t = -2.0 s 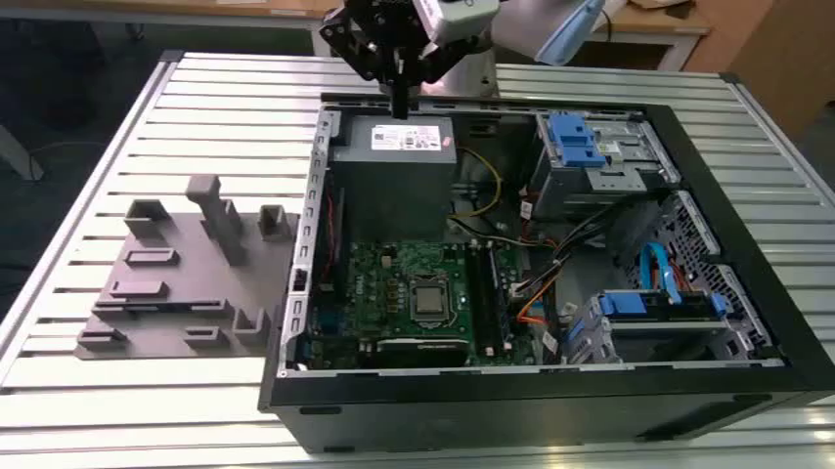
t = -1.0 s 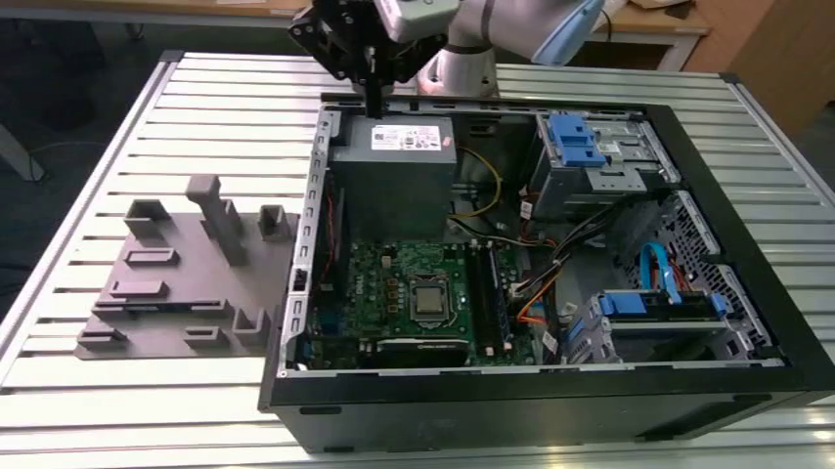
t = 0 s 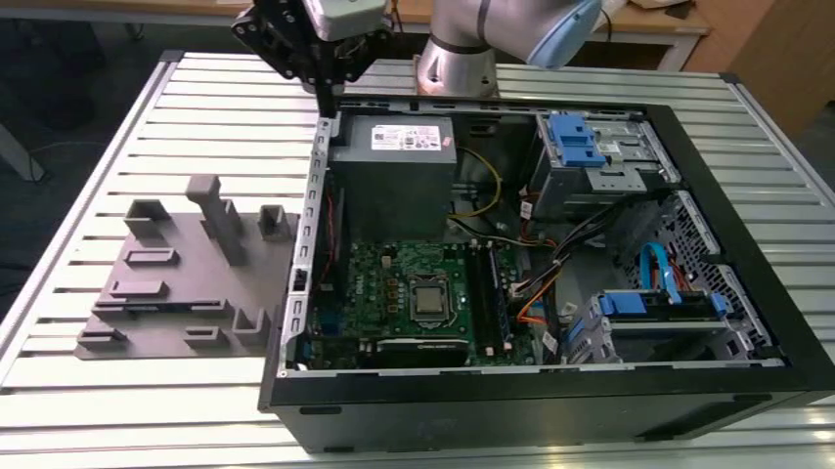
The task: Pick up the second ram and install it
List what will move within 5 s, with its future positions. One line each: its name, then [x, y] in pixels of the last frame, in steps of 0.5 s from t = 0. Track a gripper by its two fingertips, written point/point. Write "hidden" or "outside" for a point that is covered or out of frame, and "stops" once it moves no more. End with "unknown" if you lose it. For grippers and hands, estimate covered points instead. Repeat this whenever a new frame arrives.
gripper: [333, 109]/[332, 109] [312, 109]/[311, 109] [294, 109]/[294, 109] [278, 109]/[278, 108] [260, 108]/[259, 108] [242, 109]/[242, 109] [224, 109]/[223, 109] [205, 109]/[204, 109] [186, 109]/[186, 109] [169, 110]/[168, 110] [153, 111]/[153, 111]

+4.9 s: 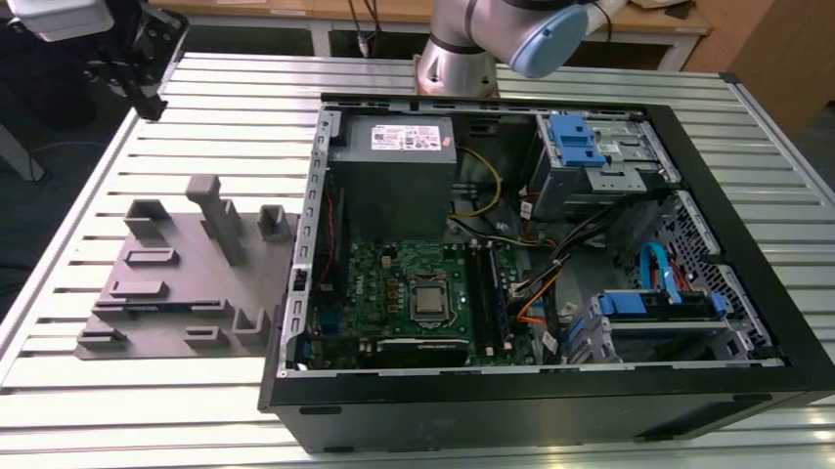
gripper: [156, 111]/[156, 111] [141, 112]/[140, 112] [127, 113]/[126, 113] [114, 114]/[114, 114] [103, 115]/[102, 115] [96, 118]/[95, 118] [94, 126]/[94, 126] [95, 136]/[94, 136] [96, 148]/[96, 148] [98, 161]/[97, 161] [97, 178]/[97, 178]

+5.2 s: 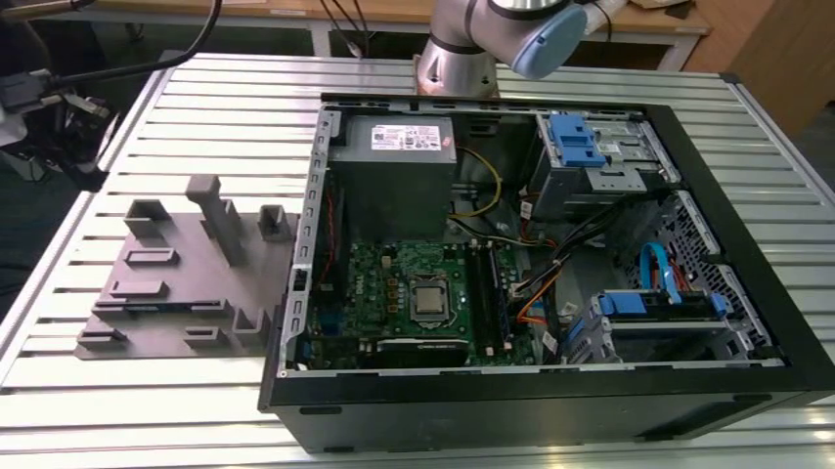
gripper: [98, 182]/[97, 182] [101, 192]/[101, 192] [105, 200]/[104, 200] [108, 208]/[107, 208] [109, 219]/[108, 219] [111, 230]/[111, 230] [115, 238]/[114, 238] [121, 245]/[120, 245] [124, 253]/[123, 253] [126, 262]/[126, 262] [129, 269]/[128, 269]

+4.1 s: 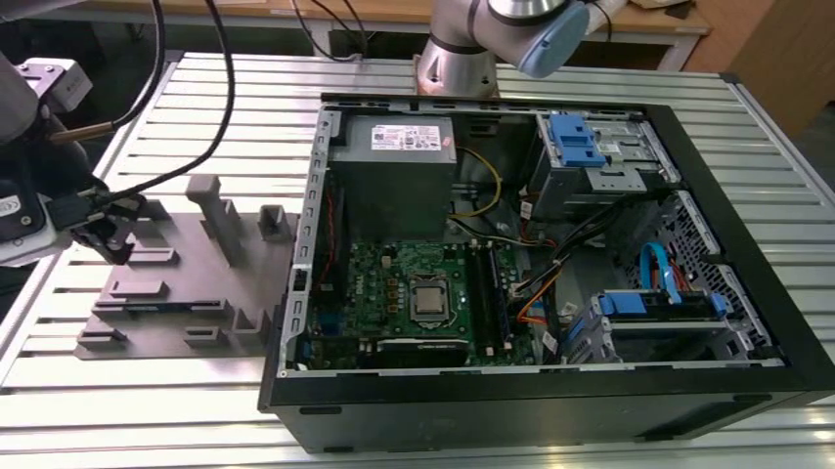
gripper: [124, 255]/[124, 255] [127, 263]/[126, 263] [129, 271]/[129, 271] [132, 278]/[132, 278] [135, 283]/[134, 283] [140, 286]/[140, 286] [154, 288]/[153, 288] [166, 290]/[166, 290] stops

